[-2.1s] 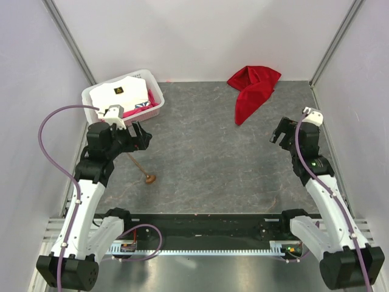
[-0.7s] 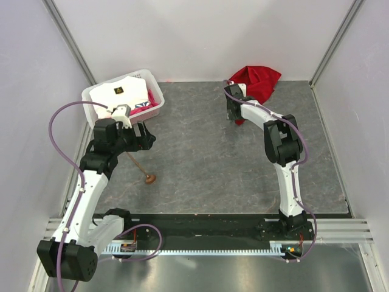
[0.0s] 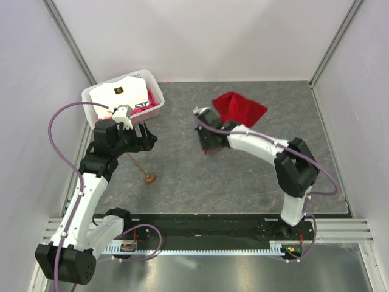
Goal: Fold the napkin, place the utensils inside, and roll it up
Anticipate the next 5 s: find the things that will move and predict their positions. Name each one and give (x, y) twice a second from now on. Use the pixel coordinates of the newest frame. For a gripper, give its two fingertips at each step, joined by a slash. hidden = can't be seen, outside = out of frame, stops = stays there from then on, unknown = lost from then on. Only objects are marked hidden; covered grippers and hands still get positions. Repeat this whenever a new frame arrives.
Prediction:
red cloth napkin: (234, 118) (205, 153) (205, 153) (205, 153) (205, 153) (213, 151) (225, 148) (225, 148) (225, 148) (225, 148) (225, 143)
robot's left gripper: (139, 138)/(156, 138) (161, 160)/(175, 159) (164, 169)/(180, 168) (167, 168)/(180, 167) (174, 168)/(179, 167) (184, 164)/(184, 164) (187, 150)/(200, 151) (169, 166)/(179, 165) (169, 168)/(176, 167) (176, 168)/(176, 168) (176, 149)/(176, 149)
robot's right gripper: (205, 146)/(205, 146) (216, 130)/(229, 130) (243, 139)/(252, 141) (242, 143)/(250, 144) (244, 140)/(249, 141) (247, 138)/(247, 138) (267, 148)/(267, 148) (267, 148)/(267, 148) (266, 150)/(266, 150) (266, 151)/(266, 151) (271, 134)/(271, 134)

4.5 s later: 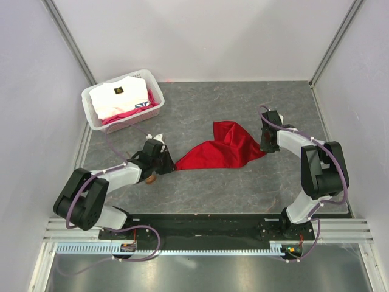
red cloth napkin: (225, 148) (225, 143) (223, 139) (226, 136) (225, 120) (224, 116) (225, 143) (220, 123) (219, 116) (233, 106) (234, 120)
robot's left gripper: (176, 168)/(176, 168) (176, 149)/(176, 149) (155, 120)/(155, 120) (161, 106)/(161, 106) (168, 93)/(168, 93) (146, 102)/(146, 102) (170, 93)/(170, 93) (184, 85)/(184, 85) (186, 90)/(186, 90) (167, 91)/(167, 91) (150, 93)/(150, 93)
robot's right gripper: (266, 151)/(266, 151) (271, 134)/(271, 134) (298, 103)/(298, 103) (300, 89)/(300, 89) (297, 80)/(297, 80) (322, 83)/(322, 83) (289, 88)/(289, 88) (273, 90)/(273, 90) (273, 99)/(273, 99) (306, 80)/(306, 80) (339, 76)/(339, 76)

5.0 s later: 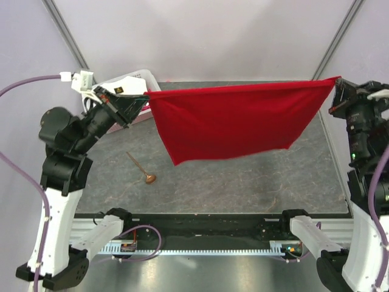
red cloth napkin: (234, 120) (231, 145) (231, 143) (232, 141) (232, 141) (232, 141) (232, 141) (232, 141) (232, 141) (232, 141) (227, 145)
robot's left gripper: (148, 94)/(148, 94) (177, 97)/(177, 97) (178, 92)/(190, 87) (156, 103)/(171, 100) (124, 141)/(141, 136) (122, 139)/(139, 135) (123, 140)/(140, 135) (123, 140)/(140, 135) (124, 140)/(141, 135) (126, 139)/(139, 136) (128, 139)/(139, 136)
robot's right gripper: (341, 77)/(341, 77) (286, 90)/(286, 90) (262, 100)/(276, 102) (229, 121)/(241, 119) (177, 185)/(184, 178) (173, 186)/(179, 180) (176, 183)/(180, 179) (176, 183)/(180, 179) (176, 183)/(181, 180) (179, 182)/(181, 180) (176, 184)/(176, 184)

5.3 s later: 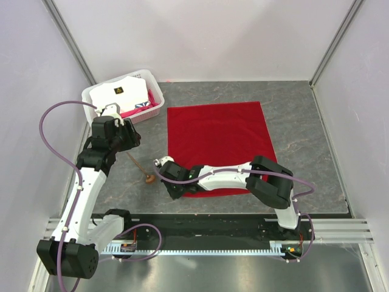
red cloth napkin: (221, 150) (223, 148) (227, 144) (230, 140) (233, 137) (235, 134) (236, 133) stops
robot's right gripper: (171, 194)/(171, 194) (184, 168)/(184, 168) (204, 148)/(204, 148) (221, 130)/(221, 130) (235, 117)/(235, 117) (244, 108)/(244, 108) (249, 104)/(249, 104) (252, 99)/(252, 99) (256, 99)/(256, 99) (251, 100)/(260, 99) (244, 90)/(258, 89)

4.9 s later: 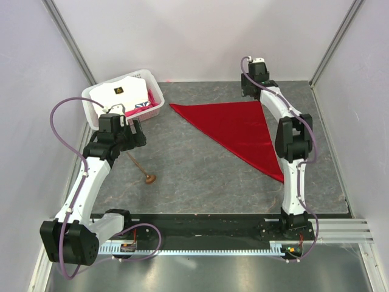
copper spoon: (142, 169) (142, 169) (142, 169) (142, 169) (142, 169) (142, 169) hidden hidden hidden (224, 133) (225, 133)
robot's left gripper: (126, 142)/(145, 138) (105, 145)/(123, 136) (95, 144)/(115, 133) (101, 142)/(121, 133) (102, 141)/(121, 132) (102, 141)/(122, 132) (103, 141)/(123, 132) (106, 140)/(125, 132) (107, 140)/(126, 132) (109, 140)/(129, 133) (111, 140)/(130, 133)
robot's right gripper: (247, 92)/(261, 91) (178, 131)/(191, 124) (142, 169)/(150, 161) (137, 173)/(144, 166) (141, 173)/(145, 169) (143, 171)/(143, 171) (168, 174)/(168, 174) (200, 157)/(200, 157) (221, 141)/(221, 141) (226, 133)/(226, 133) (227, 135)/(227, 135)

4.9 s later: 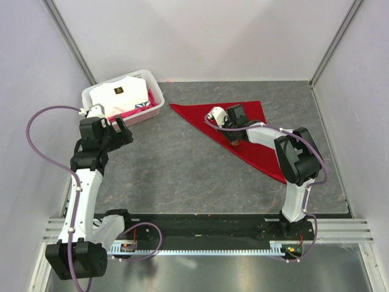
robot's left gripper: (111, 140)/(130, 133) (111, 140)/(130, 133) (112, 141)/(131, 133) (128, 141)/(148, 137) (136, 142)/(156, 140) (138, 143)/(158, 141) stops
robot's right gripper: (226, 135)/(226, 135) (228, 134)/(228, 134) (227, 126)/(233, 121) (256, 151)/(267, 155) (278, 170)/(284, 177) (278, 176)/(284, 184) (280, 179)/(285, 187) (281, 178)/(285, 185) (279, 173)/(283, 183) (279, 177)/(284, 187) (281, 179)/(284, 186)

